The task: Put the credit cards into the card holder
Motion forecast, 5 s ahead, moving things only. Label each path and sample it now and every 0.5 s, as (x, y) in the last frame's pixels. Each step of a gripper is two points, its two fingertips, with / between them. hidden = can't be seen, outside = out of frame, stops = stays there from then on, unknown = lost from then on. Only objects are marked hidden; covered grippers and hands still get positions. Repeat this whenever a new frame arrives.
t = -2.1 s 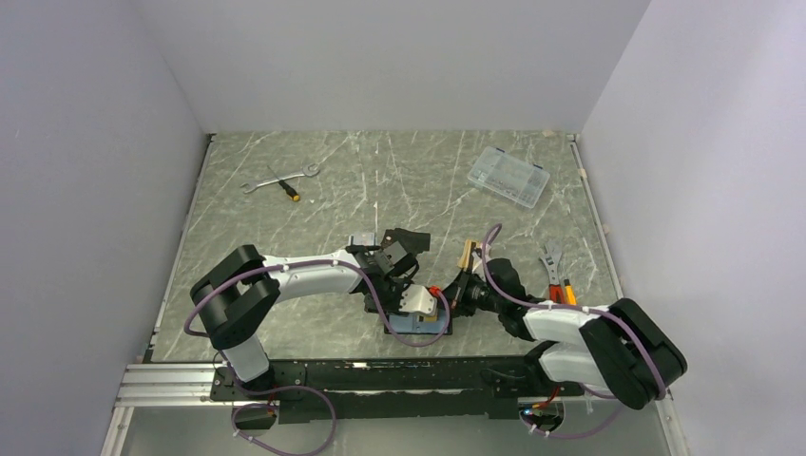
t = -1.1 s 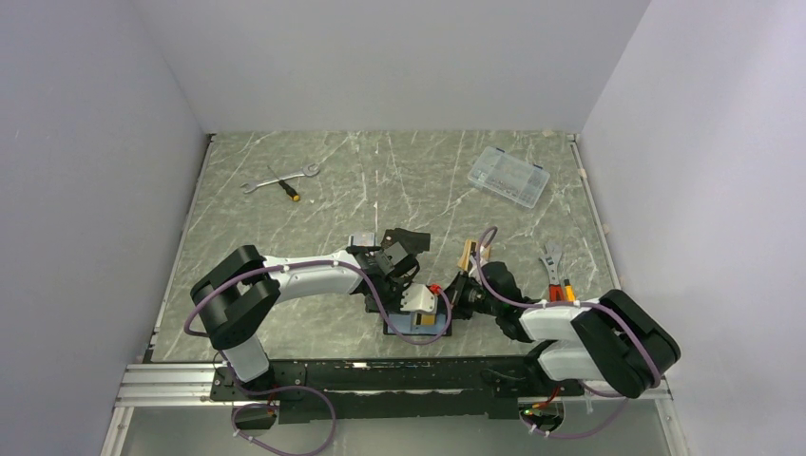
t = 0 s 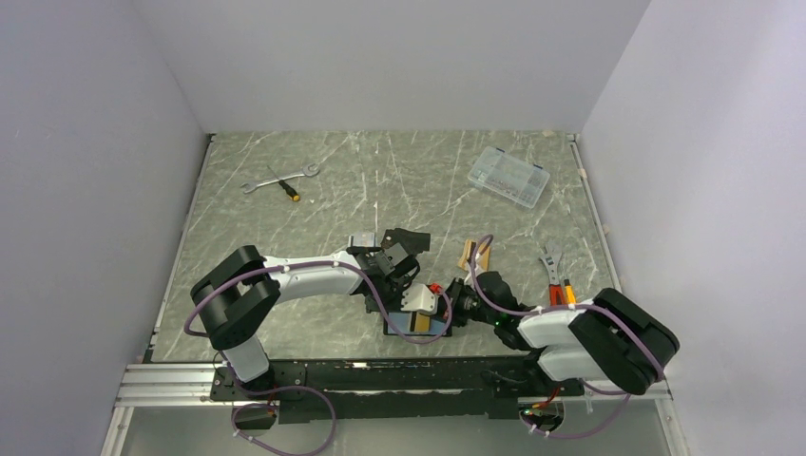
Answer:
black card holder with blue sleeves: (418, 319) (418, 320) (416, 322) (416, 322) (416, 322) (432, 321) (431, 320) (430, 320) (429, 320) (436, 323) (437, 324)
robot's left gripper: (383, 302)/(382, 309) (383, 302)/(382, 309) (383, 303)/(382, 309) (383, 303)/(382, 309) (383, 305)/(382, 310) (391, 303)/(390, 305) (383, 307)/(383, 309) (398, 309)/(397, 311) (403, 314)/(402, 316) (409, 314)/(409, 315) (411, 311)/(410, 313)
robot's right gripper: (421, 311)/(421, 311) (422, 315)/(422, 316) (417, 315)/(418, 315) (413, 315)/(413, 315) (409, 314)/(411, 315) (419, 308)/(432, 314) (416, 308)/(429, 314) (414, 309)/(426, 314) (415, 309)/(426, 314) (430, 306)/(443, 313) (436, 317)/(443, 320)

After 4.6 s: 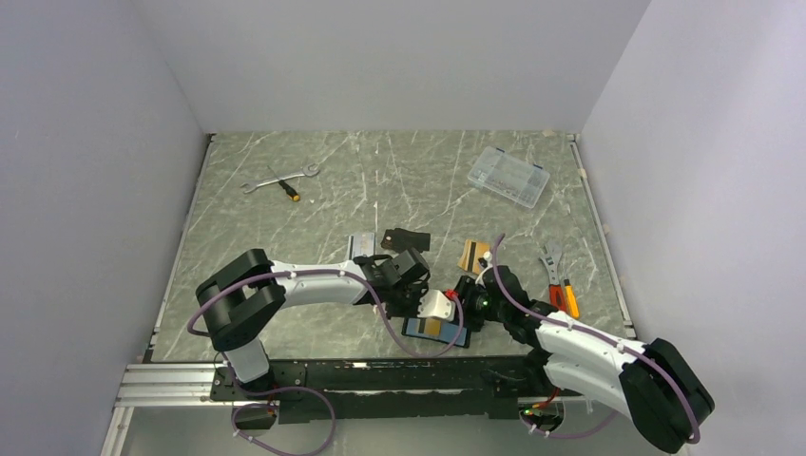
black card holder with blue sleeves: (438, 324) (437, 324) (426, 319) (426, 319) (426, 319) (426, 318) (426, 318) (424, 317) (418, 311) (414, 306) (414, 305)
gold credit card with black stripe: (431, 321) (429, 321) (418, 315) (417, 316) (416, 316) (413, 315) (410, 315) (410, 314) (405, 307) stops
robot's left gripper: (411, 312)/(411, 314) (411, 311)/(410, 313) (394, 298)/(394, 303) (391, 298)/(391, 304) (394, 308)/(393, 313) (394, 309)/(394, 313) (394, 308)/(393, 311) (392, 304)/(392, 307) (388, 298)/(388, 302) (389, 238)/(392, 274) (409, 233)/(416, 261)
robot's right gripper: (434, 312)/(444, 317) (435, 315)/(441, 318) (425, 315)/(431, 317) (426, 308)/(426, 309) (432, 321)/(433, 322) (420, 319)/(420, 319) (424, 314)/(424, 314) (426, 316)/(426, 316) (412, 301)/(412, 301) (436, 251)/(464, 264) (469, 242)/(497, 257)

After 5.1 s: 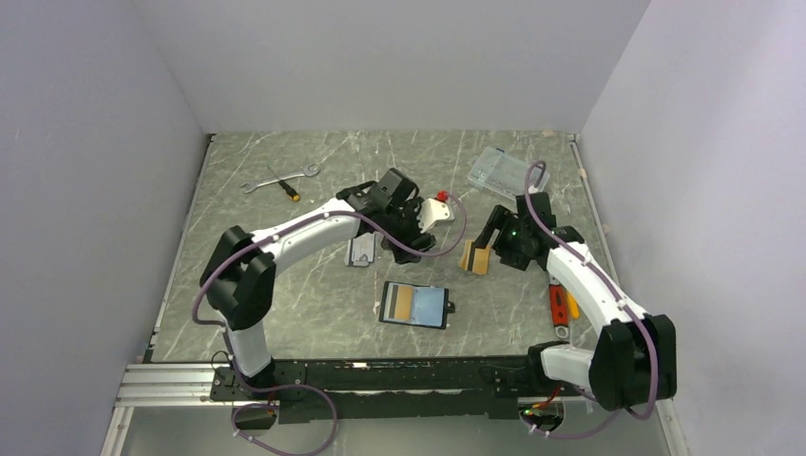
gold credit card with black stripe: (475, 257) (475, 257) (471, 259) (461, 265) stops
gold credit card with black stripe: (474, 257) (474, 257) (470, 259) (460, 265) stops
robot's left gripper: (413, 236)/(419, 261) (450, 230)/(455, 253) (442, 238)/(447, 261) (432, 232)/(437, 254) (441, 241)/(447, 263) (450, 233)/(456, 257) (454, 241)/(460, 264) stops
robot's right gripper: (475, 244)/(501, 259) (477, 251)/(498, 266) (470, 234)/(490, 247) (452, 246)/(472, 258) (466, 256)/(481, 268) (466, 259)/(474, 268) (466, 259)/(472, 268) (466, 262)/(472, 270) (469, 264)/(475, 272) stops

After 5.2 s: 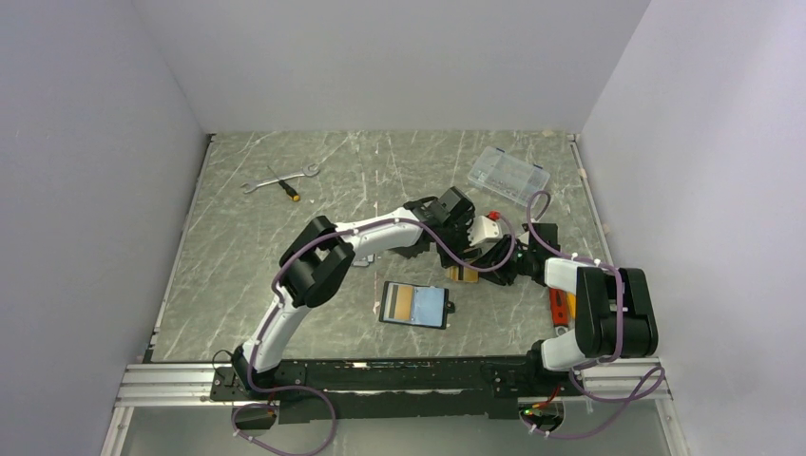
gold credit card with black stripe: (465, 267) (469, 269) (473, 269) (478, 264) (471, 253) stops
gold credit card with black stripe: (462, 266) (465, 267) (468, 267) (472, 264) (469, 254) stops
robot's left gripper: (456, 241)/(460, 265) (461, 242)/(464, 266) (445, 236)/(451, 258) (444, 234)/(450, 247) (448, 243)/(456, 247) (456, 248)/(460, 248) (458, 246)/(458, 246) (458, 245)/(458, 245) (462, 249)/(462, 248) (459, 239)/(458, 238) (453, 234)/(453, 233)
robot's right gripper: (472, 265)/(477, 273) (474, 272)/(477, 275) (480, 275)/(481, 276) (483, 268)/(483, 268) (476, 255)/(477, 255) (471, 249)/(472, 249) (468, 251)/(471, 254) (467, 240)/(468, 242) (464, 241)/(464, 242) (463, 243)/(463, 243) (451, 254)/(451, 255)

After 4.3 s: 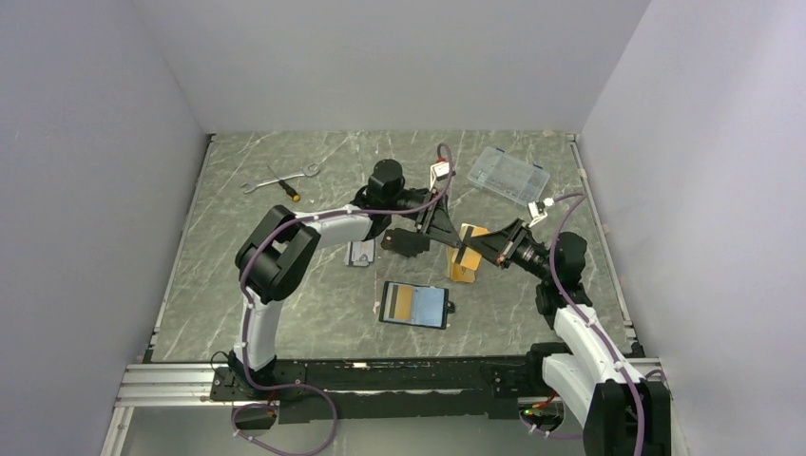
gold credit card with black stripe: (471, 247) (468, 249) (465, 251) (462, 253) (471, 250) (476, 249) (482, 262) (484, 264) (482, 270) (475, 267) (461, 260)
gold credit card with black stripe: (469, 249) (466, 251) (463, 252) (461, 253) (463, 252) (461, 251) (453, 243) (460, 253) (463, 260) stops
robot's left gripper: (462, 246)/(461, 245) (454, 231)/(454, 230) (452, 235)/(452, 235) (454, 233)/(454, 233) (455, 233)/(455, 233) (450, 232)/(450, 232) (443, 229)/(443, 229) (456, 241)/(456, 241) (451, 245)/(455, 246) (443, 224)/(454, 229) (441, 251)/(441, 252)
robot's right gripper: (465, 240)/(465, 240) (452, 254)/(452, 254) (452, 248)/(453, 248) (457, 244)/(458, 245) (465, 242)/(465, 243) (468, 244)/(469, 245) (477, 254)/(478, 255) (479, 258)/(480, 258) (477, 262)/(478, 263) (472, 262)/(473, 263) (444, 251)/(444, 251)

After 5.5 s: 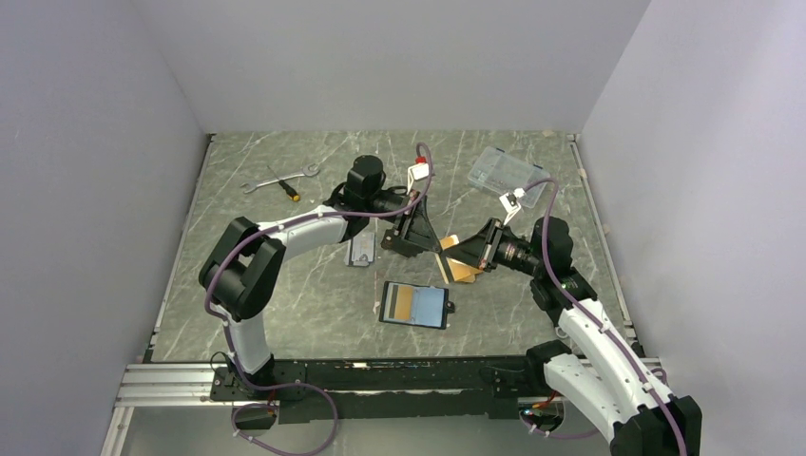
gold credit card with black stripe: (457, 258) (456, 255) (455, 264) (455, 284) (455, 300) (455, 313) (450, 314) (444, 314) (439, 316) stops
robot's left gripper: (441, 250)/(441, 250) (441, 246)/(441, 246) (441, 243)/(440, 243) (429, 219)/(429, 222) (381, 299)/(385, 306) (384, 291)/(388, 299) (385, 292)/(388, 299) (397, 274)/(400, 282) (424, 275)/(426, 284) (421, 272)/(423, 281) (413, 277)/(415, 285)
robot's right gripper: (444, 251)/(445, 251) (448, 257)/(450, 257) (449, 258)/(450, 258) (450, 287)/(450, 287) (451, 315)/(452, 315) (450, 316)/(451, 316) (447, 317)/(448, 317) (440, 316)/(440, 316) (435, 318)/(435, 318) stops

